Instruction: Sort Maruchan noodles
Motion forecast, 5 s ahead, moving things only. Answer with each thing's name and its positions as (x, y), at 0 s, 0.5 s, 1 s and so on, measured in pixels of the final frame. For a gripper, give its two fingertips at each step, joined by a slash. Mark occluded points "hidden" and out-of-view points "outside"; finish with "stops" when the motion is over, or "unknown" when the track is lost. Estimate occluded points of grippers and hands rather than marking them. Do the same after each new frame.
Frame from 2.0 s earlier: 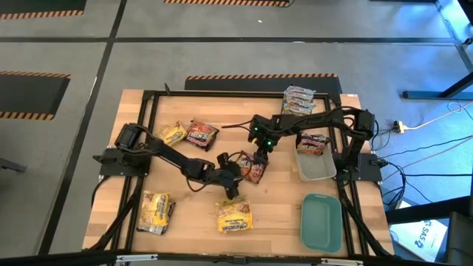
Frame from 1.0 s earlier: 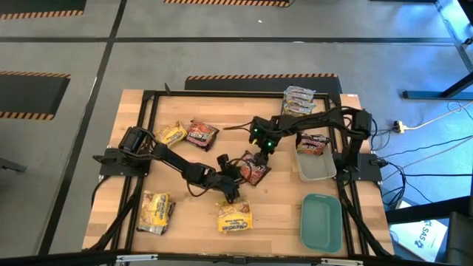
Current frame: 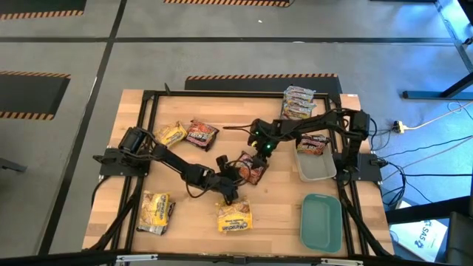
robot's right gripper: (250, 171)/(253, 164) (249, 172)/(251, 166) (250, 172)/(252, 166) (252, 164)/(256, 157) (249, 162)/(253, 154) (251, 157)/(257, 149) (252, 166)/(256, 159) (249, 170)/(252, 164) (247, 171)/(250, 165) (246, 165)/(248, 160) (252, 162)/(257, 156)

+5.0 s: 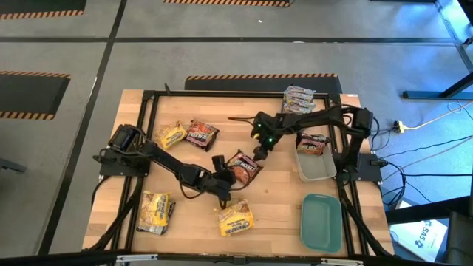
red and black yakisoba packet: (244, 167) (246, 167) (245, 165) (248, 160) (285, 150) (299, 150) (313, 150) stops
robot's right gripper: (252, 162)/(257, 156) (245, 168)/(249, 163) (241, 169)/(243, 165) (246, 165)/(247, 163) (283, 155)/(284, 152) (318, 149)/(319, 145) (312, 157)/(312, 153) (307, 154)/(308, 150) (309, 156)/(311, 146) (311, 144)/(313, 133) (308, 144)/(310, 135)

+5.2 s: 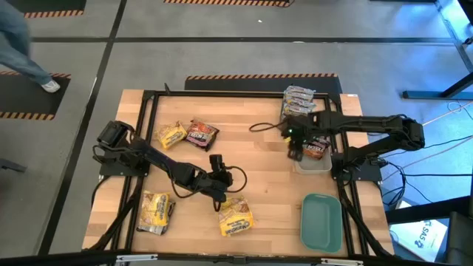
red and black yakisoba packet: (202, 135) (202, 135) (205, 139) (213, 149) (217, 156) (217, 157) (217, 160) (219, 164) (220, 169) stops
robot's left gripper: (232, 169)/(233, 179) (203, 133)/(209, 141) (194, 129)/(203, 133) (205, 135)/(211, 141) (221, 151)/(223, 160) (209, 158)/(213, 167) (204, 163)/(209, 172) (202, 162)/(206, 170) (201, 153)/(206, 162) (206, 150)/(211, 158) (207, 172)/(210, 181)
robot's right gripper: (289, 147)/(292, 138) (255, 155)/(256, 146) (252, 159)/(253, 150) (252, 162)/(253, 153) (252, 162)/(253, 153) (247, 162)/(249, 152) (231, 157)/(234, 145) (220, 156)/(223, 145) (229, 169)/(231, 158) (238, 168)/(240, 156) (234, 158)/(238, 147)

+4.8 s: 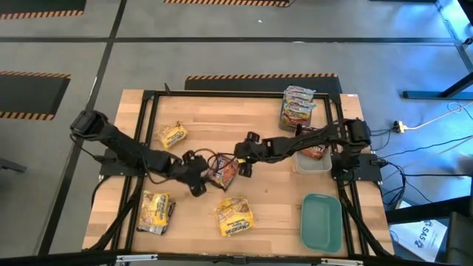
red and black yakisoba packet: (222, 171) (222, 169) (222, 166) (223, 166) (223, 166) (223, 167) (221, 169) (220, 169) (220, 168) (230, 165) (265, 157)
robot's left gripper: (207, 169)/(210, 178) (206, 165)/(211, 173) (210, 146)/(215, 154) (212, 165)/(215, 175) (216, 170)/(220, 180) (213, 173)/(217, 182) (213, 172)/(217, 181) (214, 171)/(217, 180) (214, 170)/(218, 179) (209, 172)/(212, 182) (209, 169)/(211, 180)
robot's right gripper: (236, 160)/(240, 148) (237, 165)/(240, 153) (241, 174)/(243, 163) (235, 158)/(238, 147) (231, 159)/(234, 149) (227, 161)/(230, 153) (225, 168)/(229, 161) (222, 172)/(225, 166) (222, 170)/(223, 167) (232, 168)/(233, 165) (267, 157)/(267, 152)

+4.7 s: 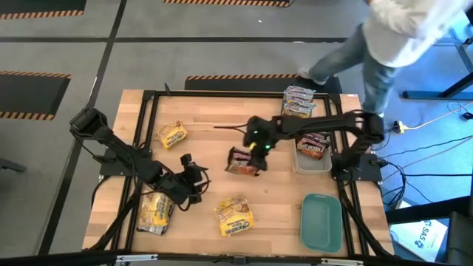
red and black yakisoba packet: (242, 162) (280, 154) (311, 151) stops
robot's left gripper: (208, 170)/(211, 180) (209, 168)/(212, 179) (209, 164)/(212, 175) (210, 163)/(213, 173) (210, 163)/(213, 173) (210, 164)/(213, 174) (210, 165)/(213, 176) (210, 165)/(213, 175) (215, 170)/(217, 180) (201, 206)/(202, 218) (154, 245)/(160, 251)
robot's right gripper: (247, 166)/(247, 162) (284, 153)/(284, 148) (317, 156)/(318, 152) (317, 158)/(318, 153) (314, 157)/(315, 153) (309, 153)/(310, 149) (309, 155)/(312, 144) (312, 150)/(316, 139) (293, 157)/(296, 147) (259, 206)/(257, 194) (253, 223)/(250, 210)

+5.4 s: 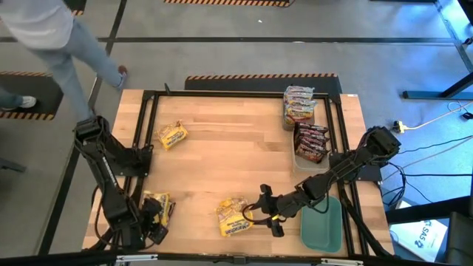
yellow Maruchan noodle packet: (154, 209) (157, 198) (159, 188) (160, 185) (160, 184) (160, 184) (161, 184) (163, 184) (166, 181) stops
black and white noodle packet: (156, 217) (157, 216) (158, 215) (161, 214) (164, 214) (168, 213) (167, 212) (170, 211) (183, 203) (192, 197) (194, 198)
robot's left gripper: (151, 226)/(160, 232) (156, 199)/(164, 204) (154, 208)/(162, 215) (156, 211)/(165, 220) (170, 212)/(178, 223) (192, 195)/(199, 206) (157, 222)/(162, 235) (163, 215)/(168, 228) (186, 199)/(191, 212) (207, 179)/(210, 192) (191, 185)/(193, 198)
robot's right gripper: (253, 224)/(250, 211) (252, 222)/(250, 209) (251, 222)/(249, 209) (250, 223)/(248, 210) (250, 223)/(247, 210) (249, 223)/(247, 210) (249, 224)/(247, 211) (249, 222)/(246, 209) (245, 215)/(244, 202) (238, 189)/(238, 178) (237, 186)/(237, 174)

